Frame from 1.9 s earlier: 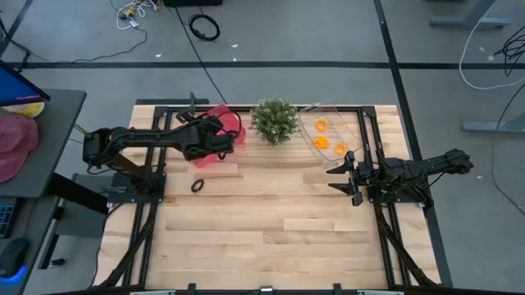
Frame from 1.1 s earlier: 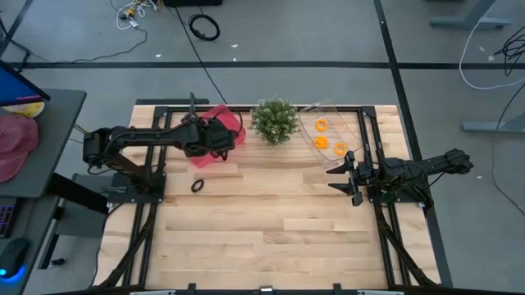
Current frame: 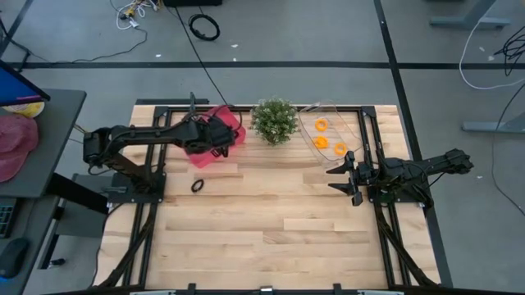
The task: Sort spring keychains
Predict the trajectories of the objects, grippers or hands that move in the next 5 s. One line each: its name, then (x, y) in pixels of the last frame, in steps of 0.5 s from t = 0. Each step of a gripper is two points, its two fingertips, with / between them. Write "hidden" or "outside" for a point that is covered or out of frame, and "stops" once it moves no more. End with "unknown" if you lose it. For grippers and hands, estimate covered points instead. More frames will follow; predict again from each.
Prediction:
black spring keychain: (198, 186) hidden hidden hidden hidden hidden hidden hidden (226, 163) (219, 146) (209, 128)
robot's left gripper: (206, 125)/(212, 132) (209, 146)/(214, 153) (207, 176)/(213, 183) (193, 188)/(200, 195) (199, 186)/(205, 192) (200, 182)/(206, 187) (198, 186)/(202, 189) (223, 185)/(223, 185) (229, 165)/(229, 165) (223, 150)/(223, 150) (212, 130)/(212, 130)

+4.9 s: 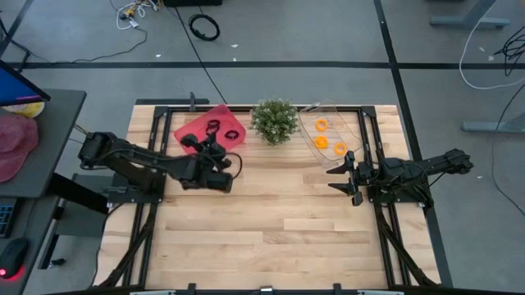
black spring keychain: (211, 131) (203, 117) hidden hidden hidden hidden hidden (207, 134) stops
robot's left gripper: (215, 134)/(215, 134) (206, 119)/(206, 119) (203, 118)/(205, 119) (201, 116)/(209, 122) (201, 111)/(209, 117) (207, 117)/(215, 123) (252, 136)/(256, 147) (262, 156)/(264, 168) (249, 162)/(250, 174) (215, 167)/(214, 179) (206, 168)/(204, 180)

